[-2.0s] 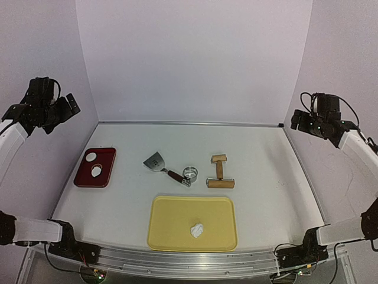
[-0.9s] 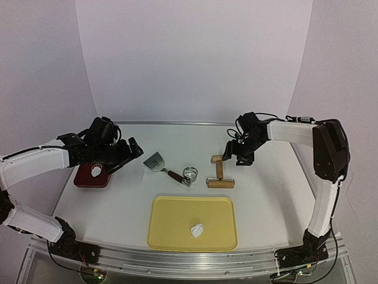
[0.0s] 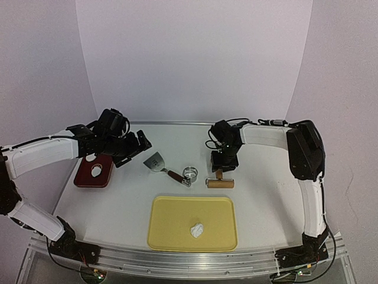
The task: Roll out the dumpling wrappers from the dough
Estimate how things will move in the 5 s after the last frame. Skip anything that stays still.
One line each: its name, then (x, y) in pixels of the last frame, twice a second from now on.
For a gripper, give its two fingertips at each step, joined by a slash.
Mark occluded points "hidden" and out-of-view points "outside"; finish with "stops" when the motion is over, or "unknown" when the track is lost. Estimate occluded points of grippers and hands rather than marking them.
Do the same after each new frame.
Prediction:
wooden dough roller: (220, 173) (220, 173) (217, 170) (210, 159) (205, 171) (199, 179) (197, 183) (196, 184) (187, 177) (174, 173) (169, 194)
left gripper: (141, 131)/(151, 146) (142, 131)/(152, 147) (145, 132)/(157, 149) (181, 143)/(165, 159) (190, 155)/(179, 175) (194, 162)/(182, 179) (193, 169)/(185, 183) (191, 174)/(186, 181) (182, 170)/(176, 175) (167, 166)/(162, 171) (164, 187)/(158, 191)
right gripper: (213, 172)/(225, 172) (217, 176)/(225, 176) (216, 175)/(222, 175) (209, 165)/(214, 166) (204, 177)/(210, 176) (200, 186)/(206, 185) (198, 190)/(204, 189) (197, 191)/(203, 190) (200, 178)/(210, 179) (226, 199)/(239, 200) (238, 213)/(249, 215)

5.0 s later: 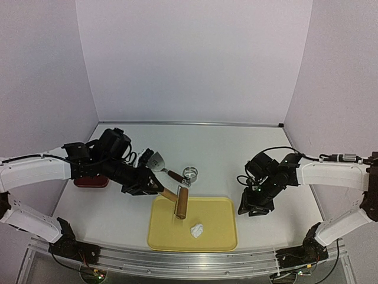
wooden dough roller: (168, 196) (180, 210) (185, 211) (179, 220) (172, 218) (176, 217) (173, 217) (173, 219) (178, 215) (180, 215) (181, 215)
yellow tray: (193, 224) (193, 224) (193, 224) (191, 223) (190, 219) (187, 217) stops
white dough lump: (197, 230) (197, 230) (197, 230) (196, 229) (194, 225) stops
left gripper: (164, 189)/(158, 193) (178, 205)/(173, 209) (184, 207)/(177, 211) (177, 216)/(172, 220) (169, 215)/(164, 219) (172, 213)/(167, 218) (171, 214)/(166, 219) (172, 216)/(167, 221) (176, 212)/(171, 217) stops
right gripper: (239, 214)/(249, 215) (238, 223)/(247, 223) (232, 221)/(239, 221) (229, 215)/(233, 216) (226, 211)/(230, 213) (223, 211)/(227, 212) stops

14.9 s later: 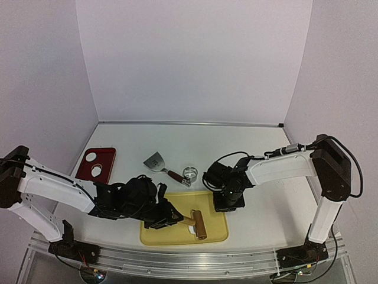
wooden dough roller: (187, 221) (178, 223) (180, 223) (184, 223) (188, 222) (193, 222) (197, 221) (187, 215) (176, 208) (167, 202) (171, 195)
yellow tray: (184, 218) (184, 218) (183, 219) (183, 219) (183, 219) (183, 219) (182, 218) (178, 217) (174, 216) (171, 214) (171, 214)
white dough lump: (195, 227) (193, 227) (194, 228) (195, 228) (196, 228) (197, 228) (197, 228) (191, 226) (186, 225) (181, 224) (181, 222)
left gripper: (184, 217)/(178, 222) (174, 219)/(169, 224) (177, 220)/(171, 225) (180, 219)/(175, 224) (184, 218)/(179, 224) (189, 218)/(184, 223) (194, 217)/(189, 222) (185, 210)/(179, 213) (176, 203)/(169, 205) (167, 196)/(160, 197) (170, 188)/(163, 190)
right gripper: (219, 210)/(223, 212) (219, 210)/(223, 212) (217, 209)/(221, 211) (217, 209)/(221, 211) (217, 209)/(221, 211) (217, 209)/(221, 211) (216, 209)/(220, 211) (212, 207)/(216, 209) (208, 205)/(212, 207) (204, 204)/(209, 205) (204, 202)/(208, 204)

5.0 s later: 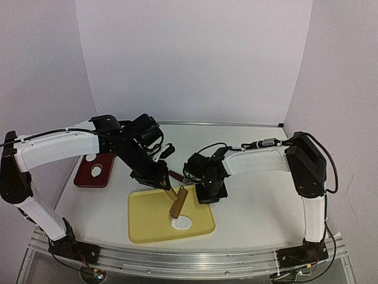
wooden dough roller: (171, 194) (165, 202) (165, 205) (163, 208) (163, 210) (167, 211) (170, 212) (169, 212) (166, 211) (163, 210) (160, 209)
yellow tray: (171, 214) (172, 213) (173, 213) (169, 209) stops
white dough lump: (181, 222) (182, 222) (183, 222) (178, 219) (175, 217) (176, 218) (176, 219) (176, 219) (176, 217) (175, 216) (173, 215)
metal ring cutter: (190, 174) (190, 174) (190, 174) (191, 173) (191, 172) hidden (201, 162) stops
left gripper: (170, 188)/(164, 189) (164, 196)/(158, 198) (165, 199)/(158, 201) (163, 201)/(157, 203) (163, 203)/(157, 205) (167, 204)/(160, 206) (169, 205)/(163, 207) (168, 206)/(162, 208) (165, 205)/(159, 208) (162, 205)/(156, 208) (159, 205)/(153, 207)
right gripper: (204, 202)/(208, 204) (205, 202)/(209, 204) (206, 203)/(210, 205) (204, 201)/(208, 202) (203, 199)/(206, 201) (203, 203)/(211, 203) (204, 211)/(214, 211) (205, 214)/(212, 213) stops

